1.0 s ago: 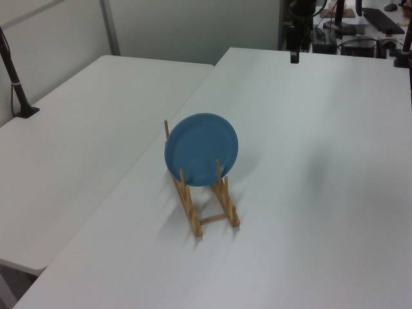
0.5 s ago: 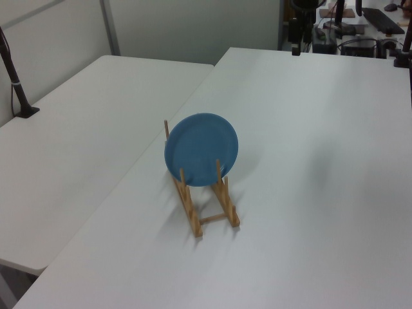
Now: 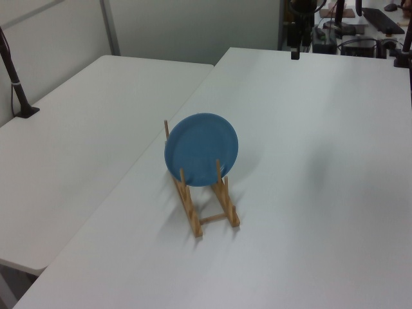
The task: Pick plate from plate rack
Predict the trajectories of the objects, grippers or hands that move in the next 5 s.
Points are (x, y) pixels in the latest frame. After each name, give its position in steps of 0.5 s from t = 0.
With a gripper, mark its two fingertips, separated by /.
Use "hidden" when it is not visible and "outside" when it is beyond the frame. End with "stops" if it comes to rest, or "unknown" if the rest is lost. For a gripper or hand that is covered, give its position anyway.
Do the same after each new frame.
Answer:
blue plate: (202, 149) (202, 149) (202, 149) (202, 149) (202, 149) (202, 149) (202, 149) (195, 150) (189, 148) (186, 134) (180, 103)
gripper: (306, 47)/(296, 59) (305, 49)/(295, 62) (283, 39)/(273, 51) (242, 50)/(235, 68) (219, 85)/(215, 109) (203, 102)/(199, 126) (198, 102)/(195, 119) (198, 113)/(197, 122) (197, 116)/(197, 118) (196, 105)/(196, 108) (200, 70)/(199, 72)

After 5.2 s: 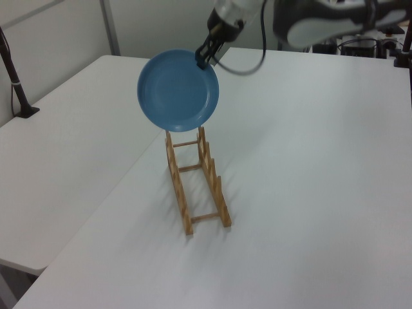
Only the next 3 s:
blue plate: (178, 91) (231, 97) (294, 117) (305, 132) (309, 135) stops
gripper: (202, 65)/(200, 67) (247, 77)/(245, 78) (297, 98)/(296, 98) (307, 117)/(307, 118) (316, 110)/(316, 118) (309, 96)/(306, 108) (305, 78)/(298, 93)

